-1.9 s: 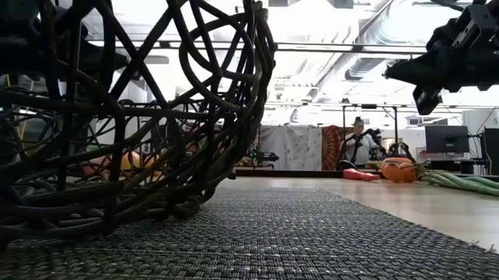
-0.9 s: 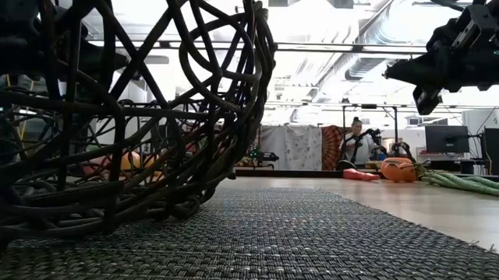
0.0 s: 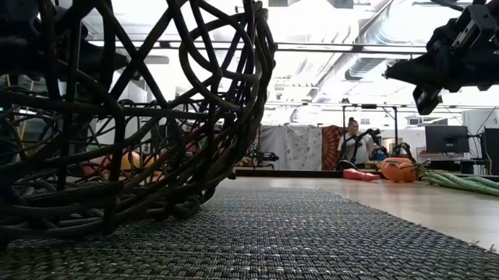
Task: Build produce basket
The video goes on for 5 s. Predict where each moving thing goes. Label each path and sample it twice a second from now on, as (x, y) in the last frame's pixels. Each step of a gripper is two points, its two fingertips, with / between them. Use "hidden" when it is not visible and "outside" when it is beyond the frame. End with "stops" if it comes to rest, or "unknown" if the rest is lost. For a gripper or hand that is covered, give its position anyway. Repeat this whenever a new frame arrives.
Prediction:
robot's left gripper: (126, 49)/(126, 49) (126, 49)/(126, 49) (126, 49)/(126, 49) (126, 49)/(126, 49) (126, 49)/(126, 49) (127, 48)/(127, 48) (128, 3)/(128, 3) outside outside stops
robot's right gripper: (385, 75)/(385, 75) (385, 75)/(385, 75) (385, 75)/(385, 75) (385, 75)/(385, 75) outside (376, 3)/(376, 3) (364, 2)/(364, 2) outside outside (348, 32)/(348, 33) (350, 72)/(365, 83)

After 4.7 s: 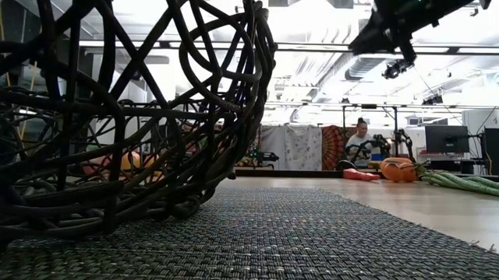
orange fruit cluster with leaves: (403, 171) (403, 171) (403, 171) (403, 171) (403, 171) (403, 171) (403, 171) (403, 171) (403, 171) (404, 154) (374, 93)
robot's right gripper: (348, 50)/(353, 56) (358, 82)/(377, 89) (381, 126)/(404, 125) (400, 147)/(425, 145) (411, 162)/(429, 158) (415, 168)/(427, 165) (417, 167)/(425, 164) (419, 172)/(428, 169) (422, 171)/(425, 170) (427, 163)/(427, 163) (387, 102)/(387, 102)

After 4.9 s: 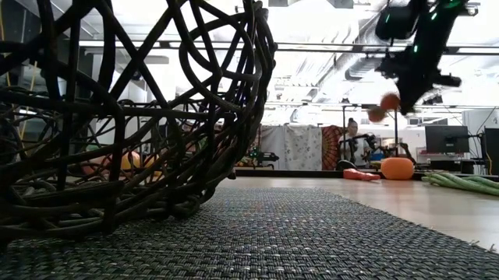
orange fruit cluster with leaves: (388, 108) (318, 31) hidden hidden hidden (158, 18) (124, 71) (108, 101) (116, 111) (124, 132) (132, 153)
robot's right gripper: (402, 115)/(402, 115) (325, 44)/(325, 44) outside outside outside (178, 44)/(178, 44) (170, 119)/(170, 119) (172, 122)/(172, 122) (187, 128)/(186, 128) (184, 117)/(183, 119) (220, 18)/(216, 27)

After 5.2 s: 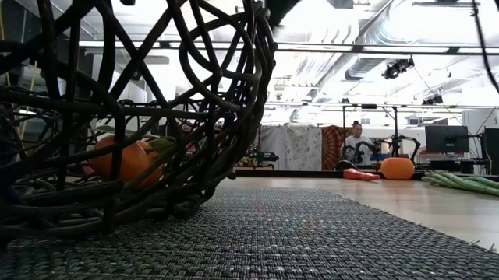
robot's left gripper: outside outside outside outside outside outside outside (166, 25)/(181, 5) (137, 102)/(163, 102) (124, 132)/(151, 134) (123, 141)/(150, 142)
robot's right gripper: (278, 28)/(272, 35) (310, 4)/(307, 17) outside outside outside outside outside outside outside outside outside

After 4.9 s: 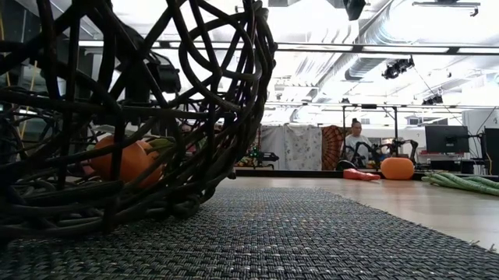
orange fruit cluster with leaves: (135, 161) (138, 161) (144, 161) (149, 160) stops
red-yellow mango: hidden hidden hidden hidden hidden hidden hidden (140, 148) (150, 87) (169, 17) hidden
robot's left gripper: (122, 140)/(149, 142) (120, 140)/(148, 142) (115, 142)/(143, 145) (119, 144)/(147, 146) (115, 148)/(141, 152) (117, 158)/(143, 162) (119, 159)/(143, 163) (121, 151)/(141, 154) (144, 86)/(161, 83) (176, 15)/outside outside

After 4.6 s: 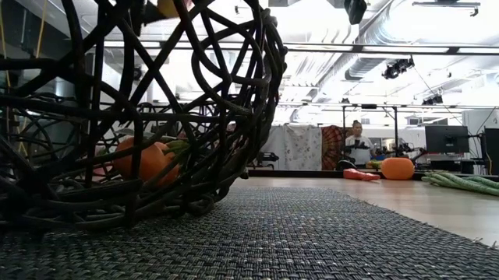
orange fruit cluster with leaves: (153, 160) (153, 160) (153, 160) (153, 160) (153, 160) (153, 158) (148, 152) (144, 150) (154, 157) stops
red-yellow mango: (173, 4) hidden hidden hidden (122, 25) (102, 90) (85, 136) (90, 144) (99, 149) stops
dark wicker basket: (134, 107) (134, 107) (134, 107) (134, 107) (134, 107) (133, 105) (128, 98) (128, 97) (134, 107) stops
robot's left gripper: (181, 3)/outside outside outside outside (126, 11)/outside (85, 104)/(67, 89) (86, 139)/(73, 137) (86, 137)/(66, 131) (125, 93)/(102, 70) outside outside

